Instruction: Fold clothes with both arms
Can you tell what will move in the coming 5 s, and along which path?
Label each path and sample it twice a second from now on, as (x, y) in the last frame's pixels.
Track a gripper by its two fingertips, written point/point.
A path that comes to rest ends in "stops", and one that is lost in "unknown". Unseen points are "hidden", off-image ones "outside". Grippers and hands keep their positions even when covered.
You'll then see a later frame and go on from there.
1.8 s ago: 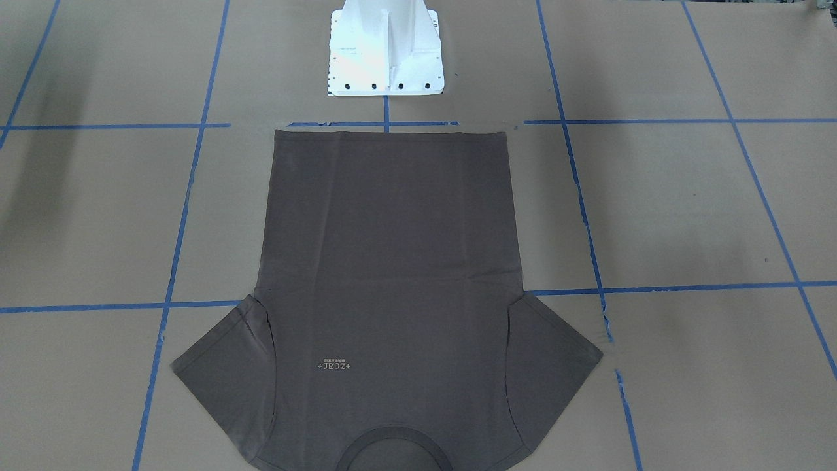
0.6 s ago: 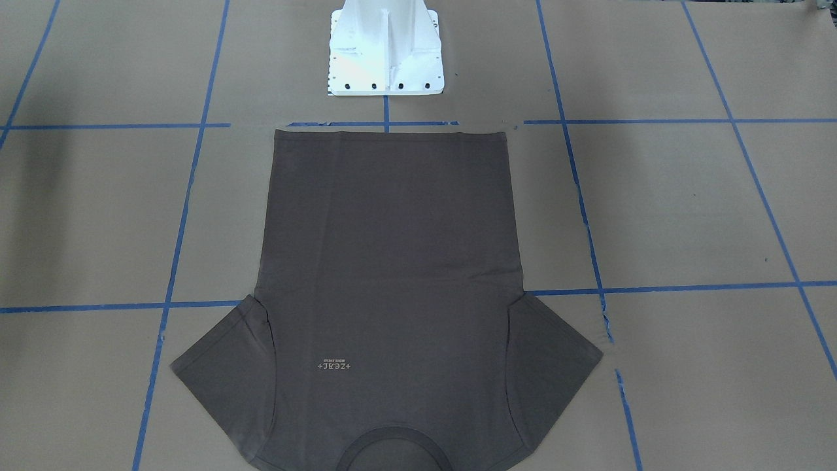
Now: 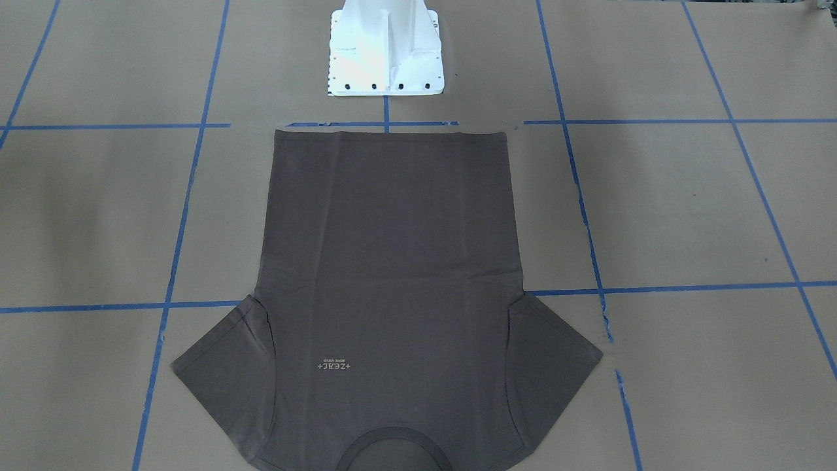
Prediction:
robot's right gripper: outside (133, 335)/(81, 340) (184, 350)/(144, 353) (195, 355)/(160, 357) (196, 358)/(165, 360) (195, 361)/(169, 362) (186, 364)/(184, 364) (217, 371)/(216, 371) (300, 356)/(300, 356) (324, 354)/(303, 351) (286, 363)/(228, 360)

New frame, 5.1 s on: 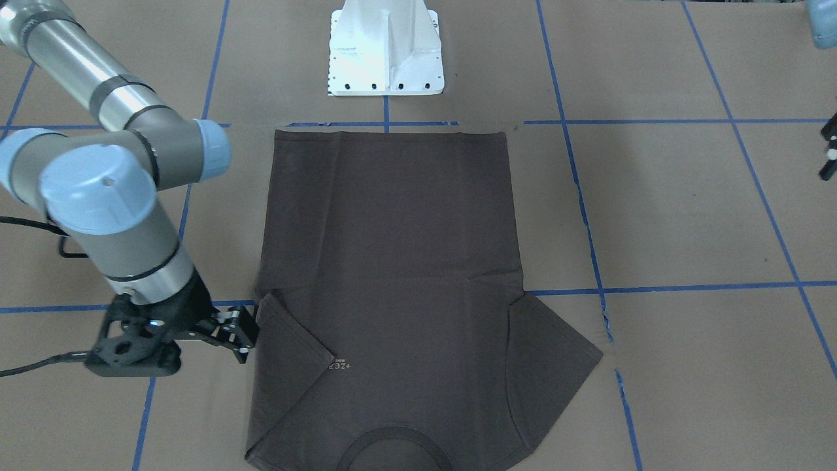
robot's left gripper: outside/(827, 176) (745, 248)/(684, 226) (646, 300)/(613, 297) (621, 347)/(594, 348) (614, 358)/(588, 360) (612, 360)/(587, 360) (610, 358)/(584, 359) (604, 356)/(582, 356) (591, 356)/(591, 356) (567, 357)/(566, 357) (506, 352)/(506, 352)
robot's right gripper: (246, 358)/(184, 358) (52, 327)/outside outside outside stops

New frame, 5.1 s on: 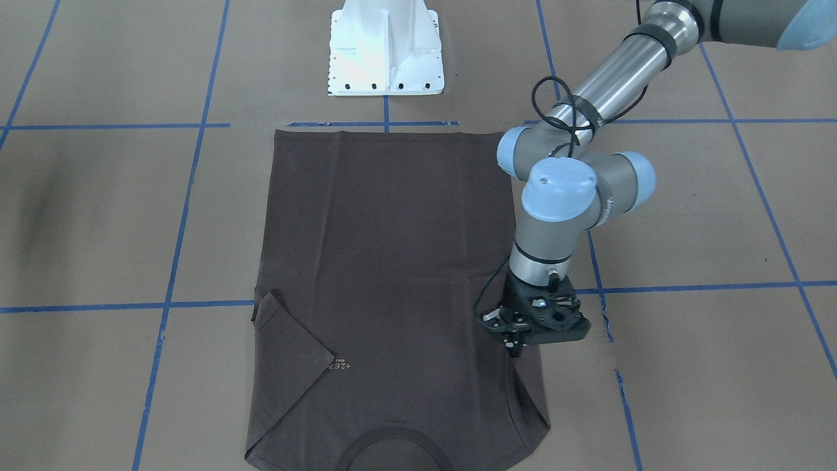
robot's left gripper: (497, 352)/(496, 352) (501, 345)/(474, 345) (512, 279)/(461, 272) (513, 195)/(466, 185) (513, 146)/(476, 143) (507, 130)/(481, 131) (508, 133)/(486, 134) (508, 137)/(488, 139) (505, 138)/(489, 139) (497, 139)/(497, 139) (494, 136)/(494, 136)
robot's right gripper: outside outside (59, 239)/(1, 248) (212, 163)/(165, 164) (266, 124)/(226, 125) (263, 119)/(223, 122) (264, 118)/(224, 121) (264, 118)/(225, 121) (264, 118)/(225, 121) (264, 118)/(224, 121) (262, 128)/(225, 127)

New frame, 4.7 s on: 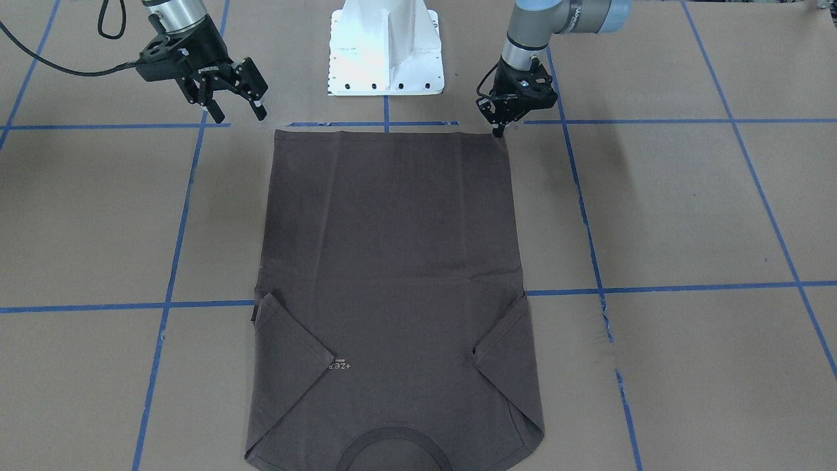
dark brown T-shirt: (392, 306) (392, 306) (392, 306) (392, 306) (392, 306) (392, 306) (392, 306) (392, 302) (389, 256) (386, 209) (387, 218)
robot's left gripper: (496, 138)/(496, 138) (493, 135)/(492, 135) (491, 136)/(491, 136) (491, 139)/(491, 139) (492, 139)/(491, 139) (492, 139)/(491, 139) (491, 138)/(491, 138) (491, 130)/(491, 130) (499, 47)/(498, 47) (503, 30)/(502, 30) (516, 91)/(516, 91)
robot's right gripper: (263, 119)/(224, 123) (265, 133)/(231, 130) (287, 140)/(264, 137) (289, 137)/(269, 134) (289, 136)/(268, 133) (289, 134)/(275, 132) (280, 134)/(280, 134) (282, 125)/(281, 125) (266, 52)/(266, 52) (243, 24)/(243, 24) (243, 74)/(243, 74)

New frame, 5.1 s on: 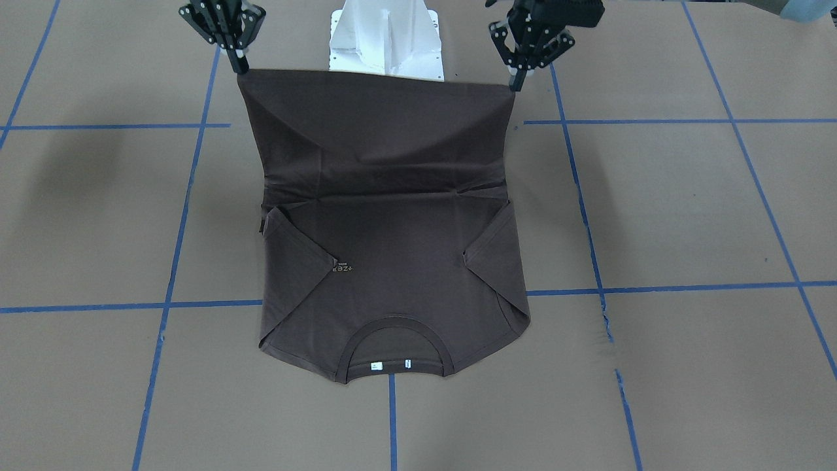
dark brown T-shirt: (387, 224) (389, 256) (391, 278) (392, 279) (392, 280) (393, 280) (393, 280) (394, 280) (394, 280) (394, 280) (409, 286)
robot's left gripper: (524, 110)/(524, 110) (530, 190)/(530, 190) (525, 265)/(524, 265) (532, 307)/(531, 307) (537, 315)/(535, 316) (560, 303)/(521, 297) (579, 241)/(533, 231) (544, 206)/(520, 203) (520, 196)/(501, 194) (512, 193)/(498, 191) (504, 191)/(504, 191)
robot's right gripper: (243, 91)/(243, 91) (244, 159)/(244, 159) (255, 252)/(254, 252) (257, 305)/(256, 305) (251, 313)/(251, 313) (267, 312)/(238, 305) (279, 299)/(227, 290) (279, 295)/(227, 287) (277, 295)/(225, 287) (274, 296)/(222, 288) (271, 297)/(218, 289)

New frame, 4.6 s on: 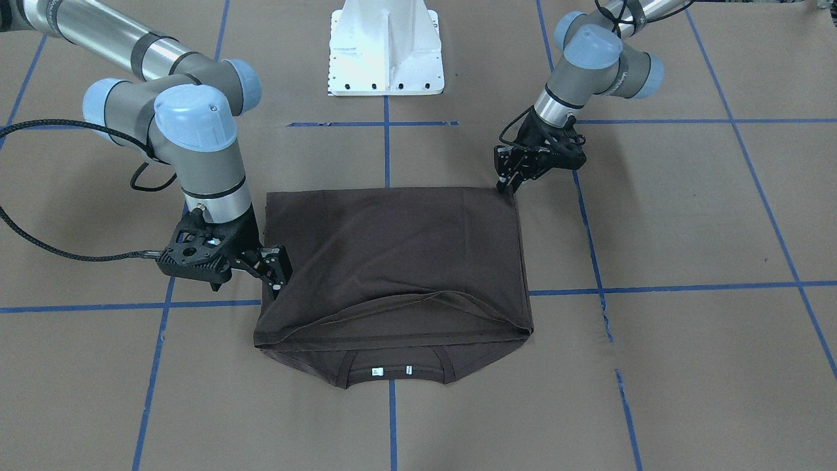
dark brown T-shirt: (394, 280) (412, 288) (431, 295) (452, 320) (471, 346) (475, 347) stops
robot's left gripper: (509, 192)/(498, 191) (506, 192)/(506, 192) (564, 245)/(564, 245) (601, 347)/(600, 347) (629, 413)/(628, 413) (680, 407)/(640, 402) (689, 371)/(632, 358) (674, 363)/(619, 351) (673, 362)/(618, 351) stops
robot's right gripper: (273, 296)/(221, 288) (271, 297)/(218, 290) (271, 297)/(218, 290) (275, 291)/(222, 285) (284, 279)/(231, 274) (319, 275)/(268, 268) (381, 307)/(343, 300) (383, 315)/(351, 309) (374, 318)/(343, 312) stops

